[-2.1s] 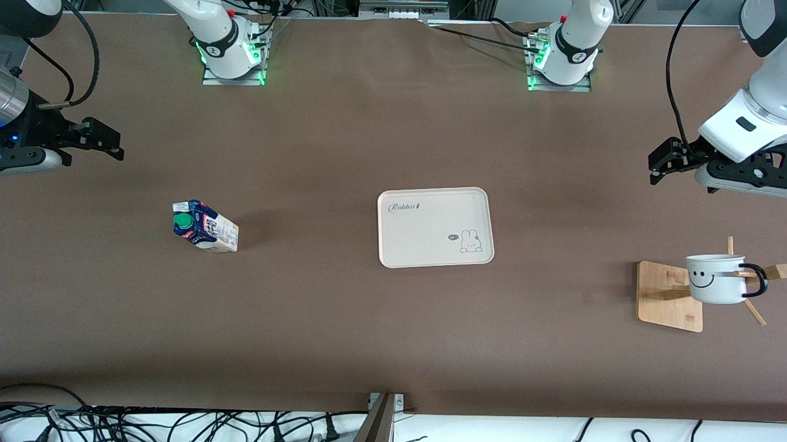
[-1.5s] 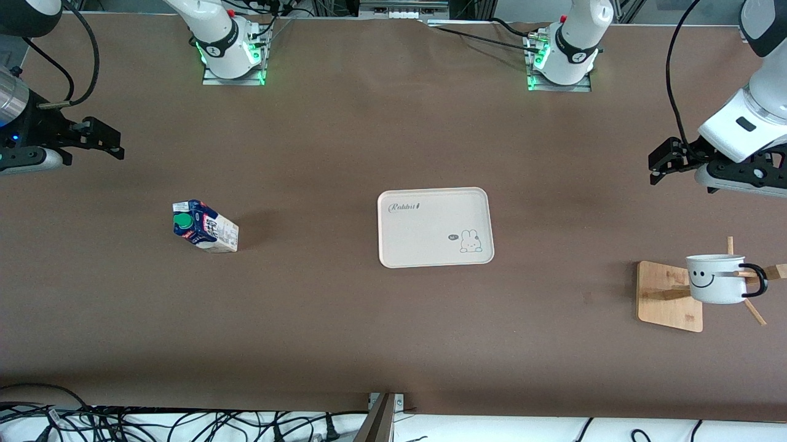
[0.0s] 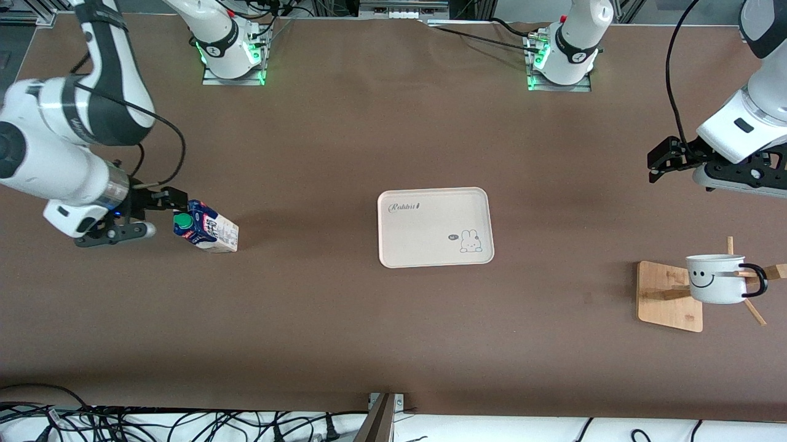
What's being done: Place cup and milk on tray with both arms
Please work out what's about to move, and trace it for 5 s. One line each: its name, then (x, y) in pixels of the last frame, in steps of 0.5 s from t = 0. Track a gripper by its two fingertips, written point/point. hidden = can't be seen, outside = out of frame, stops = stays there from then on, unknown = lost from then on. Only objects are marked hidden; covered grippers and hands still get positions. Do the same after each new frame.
blue and white milk carton: (205, 227) (205, 227) (206, 227) (209, 228) (294, 217) (397, 209) stops
robot's left gripper: (652, 179)/(704, 187) (652, 179)/(704, 187) (652, 179)/(704, 187) (652, 179)/(704, 187) (651, 179)/(703, 187) (650, 180)/(702, 189) (647, 189)/(699, 197) (640, 196)/(691, 206) (633, 204)/(683, 213) (633, 217)/(683, 221) (631, 238)/(672, 233)
robot's right gripper: (146, 216)/(185, 209) (168, 217)/(204, 212) (180, 217)/(198, 214) (185, 217)/(199, 215) (271, 204)/(286, 203) (382, 191)/(397, 190) (387, 195)/(402, 194) (386, 193)/(401, 192) (381, 191)/(397, 190) (371, 191)/(405, 189) (306, 199)/(347, 203)

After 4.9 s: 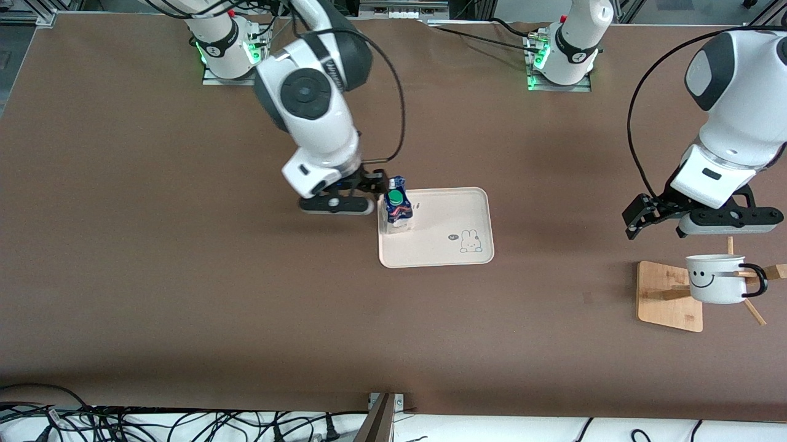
white smiley mug: (722, 279) (722, 279) (722, 279) (722, 279) (722, 279) (721, 282) (713, 283) (673, 270) (605, 240) (574, 188) (535, 160)
robot's left gripper: (630, 236)/(677, 235) (648, 253)/(686, 241) (678, 265)/(701, 254) (685, 266)/(706, 253) (692, 271)/(709, 260) (696, 280)/(701, 276) (692, 280)/(694, 279) (646, 263)/(648, 262) (577, 223)/(581, 223) (554, 162)/(558, 162) (525, 134)/(529, 134)
robot's right gripper: (336, 195)/(376, 197) (216, 192)/(260, 197) (124, 156)/(168, 156) (94, 149)/(140, 148) (86, 146)/(132, 144) (77, 156)/(126, 154) stops

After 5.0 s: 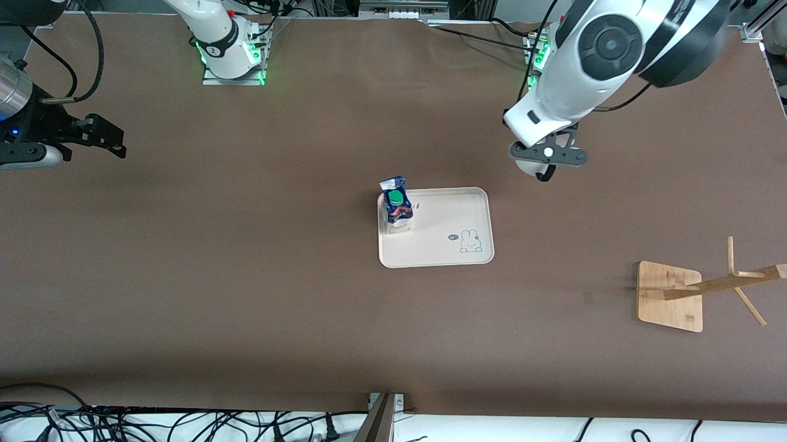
white smiley mug: (534, 160) hidden hidden hidden hidden hidden hidden (470, 210) stops
robot's left gripper: (524, 134)/(527, 134) (491, 177)/(494, 177) (457, 199)/(460, 199) (452, 202)/(455, 202) (447, 204)/(465, 203) (441, 211)/(475, 208) (469, 211)/(510, 210) (568, 205)/(618, 209) (627, 212)/(679, 212) (638, 184)/(690, 186) (636, 176)/(689, 179)

